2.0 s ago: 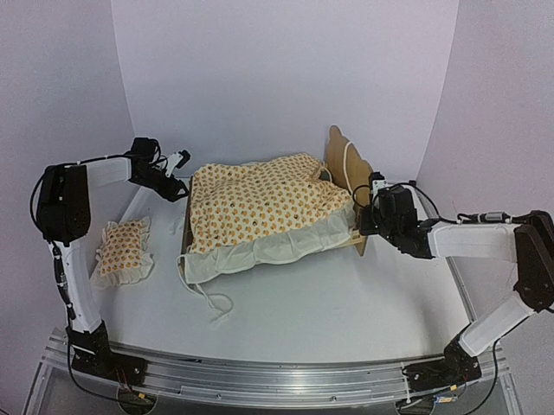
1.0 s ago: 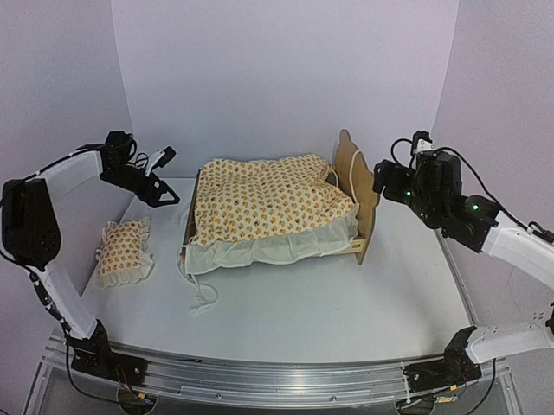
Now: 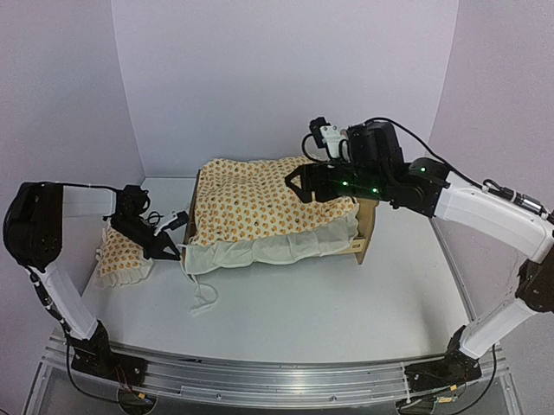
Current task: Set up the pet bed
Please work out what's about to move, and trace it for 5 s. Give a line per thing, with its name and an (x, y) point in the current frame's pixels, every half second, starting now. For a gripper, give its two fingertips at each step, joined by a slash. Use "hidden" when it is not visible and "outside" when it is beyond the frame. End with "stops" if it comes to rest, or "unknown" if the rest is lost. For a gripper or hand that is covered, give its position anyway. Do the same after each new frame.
robot's left gripper: (180, 257)/(181, 257) (184, 225)/(184, 225) (198, 208)/(198, 208) (204, 209)/(204, 209) (205, 209)/(205, 209) (174, 198)/(178, 204) (202, 229)/(205, 236) (205, 231)/(206, 237) (208, 226)/(210, 235) (208, 229)/(208, 229) (200, 197)/(200, 197)
robot's right gripper: (285, 181)/(314, 174) (207, 240)/(224, 230) (194, 259)/(206, 254) (189, 233)/(203, 230) (198, 225)/(198, 225) (209, 217)/(209, 217) (212, 212)/(212, 212) (212, 210)/(212, 210) (212, 210)/(212, 210) (212, 210)/(212, 210) (211, 203)/(211, 203)

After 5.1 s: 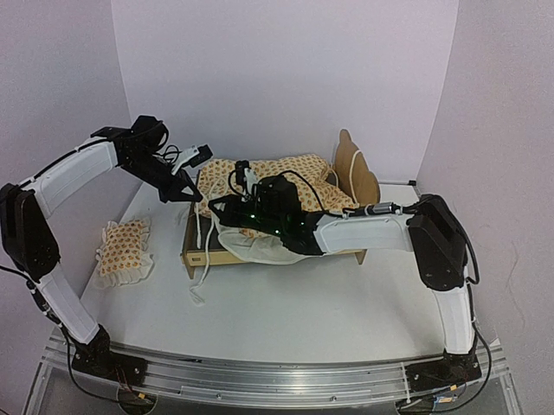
robot's left gripper: (201, 198)/(201, 199) (204, 223)/(204, 224) (209, 225)/(209, 225) (209, 244)/(209, 244) (203, 238)/(207, 248) (191, 231)/(195, 246) (202, 247)/(203, 261) (203, 251)/(204, 259) (207, 254)/(207, 255) (208, 249)/(208, 250) (209, 247)/(210, 249)
robot's right gripper: (211, 205)/(212, 205) (212, 209)/(213, 209) (215, 216)/(215, 216) (218, 230)/(218, 230) (211, 223)/(217, 224) (227, 214)/(242, 213) (241, 284)/(252, 277) (230, 295)/(241, 288) (225, 273)/(237, 268) (219, 260)/(233, 257) (225, 258)/(225, 258)

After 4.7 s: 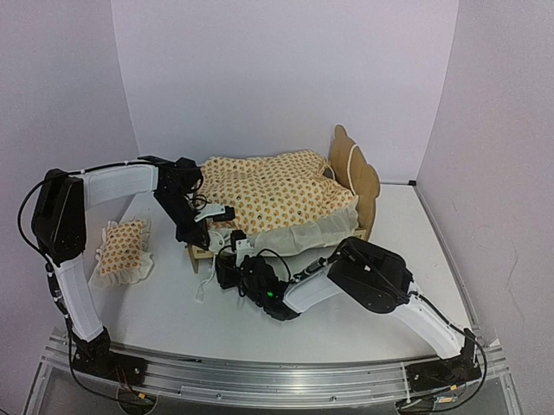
robot's left gripper: (209, 247)/(209, 249) (212, 250)/(213, 251) (213, 253)/(213, 255) (206, 239)/(208, 248) (205, 218)/(204, 237) (208, 238)/(208, 240) (196, 215)/(196, 216) (194, 230)/(194, 239) (204, 219)/(200, 233) (202, 263)/(200, 276) (204, 247)/(204, 257)
robot's right gripper: (216, 258)/(229, 255) (230, 266)/(230, 265) (229, 273)/(230, 273) (223, 282)/(224, 282) (221, 293)/(221, 293) (221, 294)/(222, 294) (234, 313)/(234, 312) (236, 318)/(236, 318) (235, 319)/(235, 319) (222, 291)/(222, 291) (230, 283)/(230, 283)

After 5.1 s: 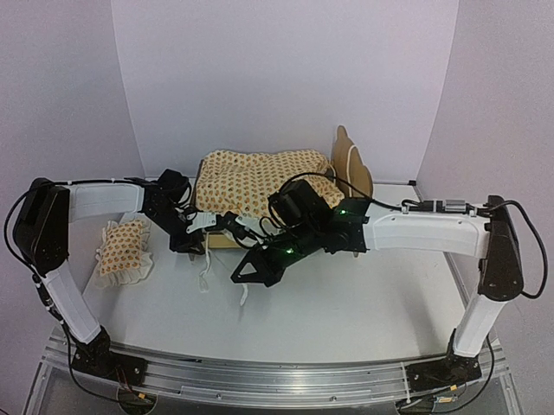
robot's left gripper: (201, 241)/(202, 253) (193, 239)/(196, 252) (198, 268)/(195, 290) (206, 259)/(207, 270) (181, 273)/(181, 273) (177, 267)/(178, 268) (185, 249)/(186, 250) (196, 239)/(196, 240) (210, 249)/(210, 249) (219, 261)/(219, 262) (220, 258)/(220, 259)
robot's right gripper: (233, 280)/(233, 280) (219, 293)/(219, 293) (203, 247)/(203, 247) (200, 245)/(200, 245) (213, 260)/(225, 259) (204, 243)/(216, 242) (211, 242)/(211, 242) (205, 244)/(205, 244) (199, 245)/(202, 244) (211, 259)/(221, 257) (236, 245)/(241, 244)

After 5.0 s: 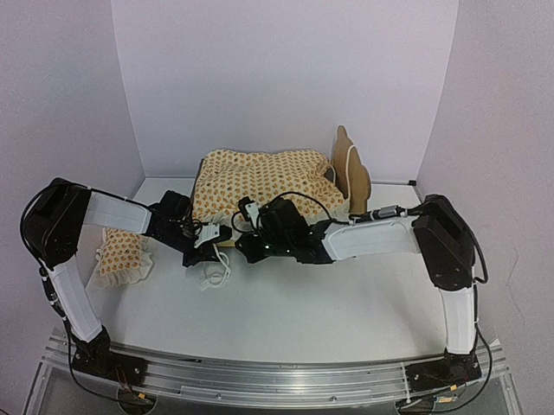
robot's right gripper: (237, 246)/(241, 244) (227, 259)/(235, 254) (220, 256)/(228, 250) (221, 258)/(228, 253) (223, 258)/(229, 255) (227, 262)/(233, 258) (227, 273)/(235, 268) (227, 273)/(237, 267) (226, 266)/(235, 261) (229, 248)/(239, 243) (227, 252)/(234, 248)

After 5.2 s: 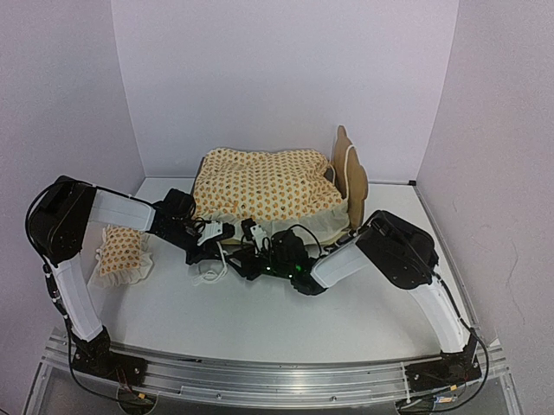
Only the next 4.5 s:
robot's left gripper: (223, 257)/(223, 257) (222, 256)/(222, 257) (220, 247)/(221, 260) (197, 252)/(197, 267) (190, 269)/(191, 285) (196, 278)/(196, 279) (173, 242)/(173, 243) (142, 278)/(143, 279) (140, 267)/(140, 267) (144, 266)/(150, 280)
robot's right gripper: (227, 258)/(234, 255) (222, 254)/(225, 252) (226, 255)/(227, 255) (228, 258)/(228, 258) (227, 257)/(227, 257) (226, 255)/(226, 255) (217, 221)/(218, 221) (214, 159)/(215, 159) (227, 152)/(227, 152) (194, 201)/(194, 201)

